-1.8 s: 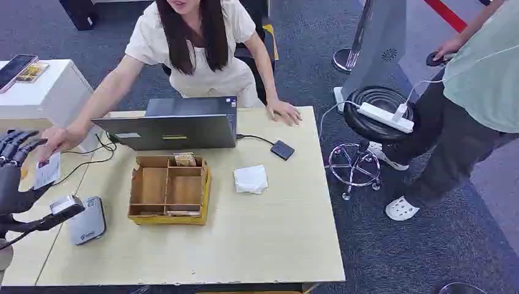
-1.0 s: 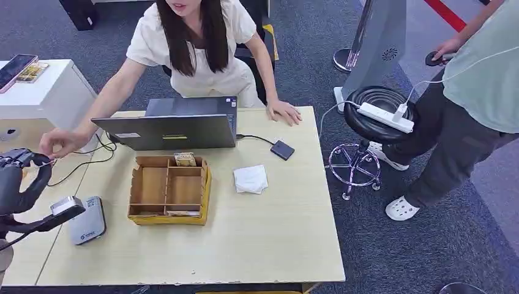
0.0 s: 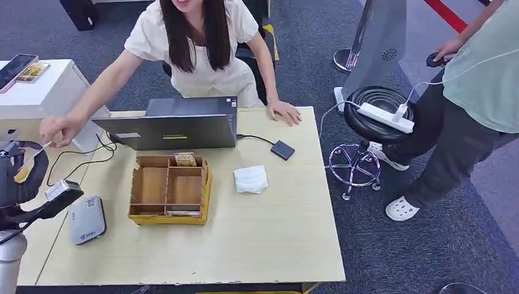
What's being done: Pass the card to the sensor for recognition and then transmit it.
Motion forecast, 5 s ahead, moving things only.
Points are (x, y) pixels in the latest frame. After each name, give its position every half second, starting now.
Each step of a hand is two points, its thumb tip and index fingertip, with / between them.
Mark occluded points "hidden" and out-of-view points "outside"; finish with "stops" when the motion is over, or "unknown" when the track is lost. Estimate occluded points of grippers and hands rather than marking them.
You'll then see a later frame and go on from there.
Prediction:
white ID card: (35, 155) (34, 152) (34, 155) (41, 163) (43, 172) (40, 180) (36, 189) (28, 210) (46, 218) (71, 223) (92, 227)
grey robot hand: (41, 153)/(41, 147) (48, 151)/(50, 146) (48, 153)/(48, 148) (49, 162)/(46, 155) (47, 174)/(44, 167) (44, 183)/(40, 176) (39, 193)/(36, 185) (27, 215)/(29, 202) (46, 223)/(50, 210) (71, 227)/(77, 215) (92, 230)/(99, 219)
seated woman's left hand (as seen in image): (58, 145)/(47, 145) (107, 89)/(97, 92) (113, 74)/(105, 78) (84, 65)/(72, 67) (65, 64)/(53, 69) (83, 78)/(75, 84) (111, 94)/(104, 99) (117, 99)/(111, 106) (129, 100)/(124, 107) (143, 99)/(139, 106) (154, 99)/(150, 106)

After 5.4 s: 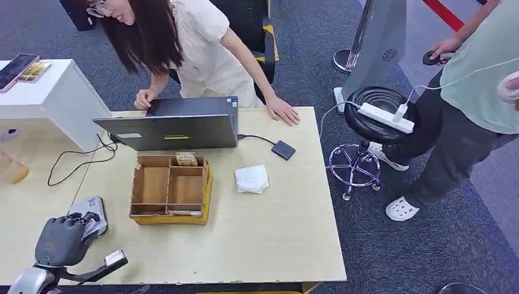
white ID card: (92, 225) (92, 223) (96, 225) (98, 228) (99, 231) (99, 233) (96, 231) (71, 204) (47, 167) (45, 142) (61, 127)
grey card reader: (88, 219) (88, 219) (87, 219) (80, 222) (71, 225) (60, 229) (55, 231) stops
grey robot hand: (95, 231)/(98, 218) (94, 230)/(96, 216) (96, 231)/(99, 217) (98, 234)/(102, 220) (100, 237)/(105, 224) (99, 239)/(105, 225) (97, 236)/(101, 223) (78, 207)/(77, 195) (58, 170)/(52, 159) (56, 145)/(50, 135) (72, 136)/(64, 123)
seated woman's left hand (as seen in image): (153, 99)/(149, 106) (153, 100)/(150, 106) (153, 101)/(150, 107) (164, 95)/(161, 101) (178, 88)/(175, 94) (185, 85)/(181, 91) (180, 84)/(176, 89) (179, 90)/(176, 95) (156, 87)/(151, 91) (104, 81)/(94, 81) (75, 104)/(59, 102)

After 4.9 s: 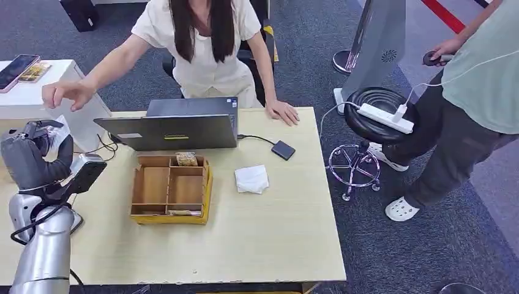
white ID card: (58, 132) (77, 104) (96, 76) (85, 66) (49, 78) stops
grey robot hand: (69, 136)/(63, 125) (83, 136)/(67, 115) (97, 135)/(71, 105) (106, 135)/(67, 96) (103, 140)/(59, 94) (88, 154)/(62, 103) (73, 164)/(59, 109) (58, 177)/(47, 123) (39, 213)/(41, 157) (42, 235)/(56, 177) (62, 251)/(79, 196)
seated woman's left hand (as seen in image): (73, 109)/(56, 106) (84, 87)/(71, 86) (95, 65)/(86, 66) (85, 57)/(79, 58) (67, 66)/(57, 64) (98, 76)/(86, 77) (147, 92)/(143, 98) (180, 96)/(178, 101) (194, 96)/(192, 100) stops

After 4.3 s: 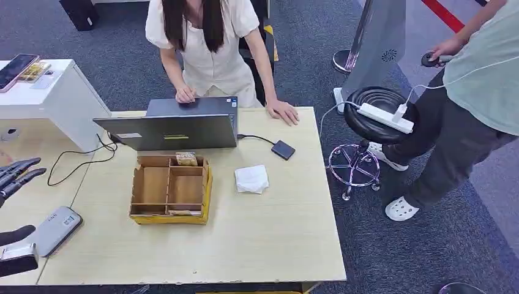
grey robot hand: (35, 228)/(46, 170) (54, 244)/(70, 188) (73, 260)/(93, 207) (95, 266)/(115, 216) (122, 258)/(136, 211) (134, 251)/(146, 205) (142, 245)/(153, 200) (151, 240)/(161, 194) (149, 233)/(157, 188) (147, 227)/(154, 183) (146, 222)/(151, 186)

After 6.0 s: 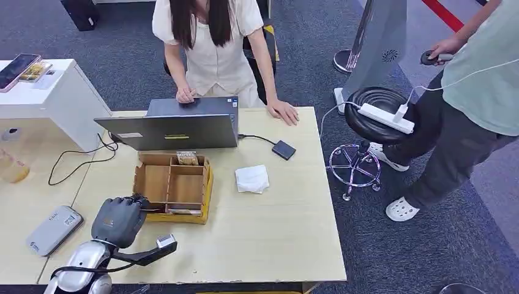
yellow card: (147, 210) (146, 209) (121, 178) (113, 164) (123, 135) (130, 114) (143, 89) (156, 64) (178, 45) (208, 59) (228, 68)
grey robot hand: (143, 214)/(148, 204) (143, 213)/(148, 203) (120, 181)/(117, 172) (112, 165)/(109, 158) (116, 127)/(123, 118) (121, 105)/(129, 96) (130, 101)/(123, 74) (141, 98)/(116, 52) (140, 96)/(100, 37) (95, 101)/(52, 47) (66, 104)/(19, 54)
seated woman's left hand (as seen in image): (195, 96)/(193, 102) (195, 96)/(193, 102) (195, 96)/(192, 102) (139, 73)/(132, 74) (124, 83)/(113, 87) (146, 104)/(134, 101) (152, 84)/(141, 81) (156, 61)/(147, 58) (180, 51)/(174, 48) (194, 76)/(192, 81) (204, 93)/(204, 104)
seated woman's right hand (as seen in image): (273, 118)/(289, 125) (273, 118)/(289, 125) (273, 118)/(289, 125) (273, 118)/(290, 124) (273, 118)/(290, 124) (273, 118)/(289, 124) (259, 95)/(269, 106) (243, 71)/(247, 86) (214, 46)/(212, 67) (222, 56)/(219, 68) (227, 63)/(223, 69)

